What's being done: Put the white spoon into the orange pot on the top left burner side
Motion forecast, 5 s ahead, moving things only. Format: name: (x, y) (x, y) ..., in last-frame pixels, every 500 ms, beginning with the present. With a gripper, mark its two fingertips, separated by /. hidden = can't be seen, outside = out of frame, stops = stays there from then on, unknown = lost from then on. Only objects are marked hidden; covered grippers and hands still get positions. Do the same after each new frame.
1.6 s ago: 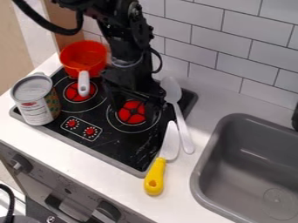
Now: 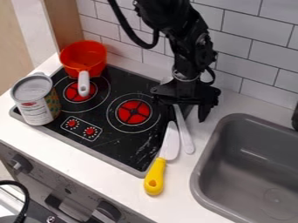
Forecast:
white plastic spoon: (178, 112) (181, 111) (182, 110) (193, 110) (171, 88) (126, 70) (98, 58) (91, 55) (94, 58) (96, 61) (96, 62)
black robot gripper: (166, 118)/(202, 122) (172, 112)/(195, 114) (177, 110)/(188, 110) (187, 112)/(198, 111) (166, 89)/(176, 86) (121, 71)/(130, 68) (94, 60)/(102, 55) (87, 57)/(95, 53) (90, 61)/(98, 56) (86, 63)/(104, 52) (81, 65)/(109, 51)

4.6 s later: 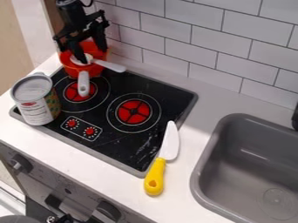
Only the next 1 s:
black robot gripper: (86, 63)/(105, 51) (81, 64)/(110, 51) (80, 74)/(114, 65)

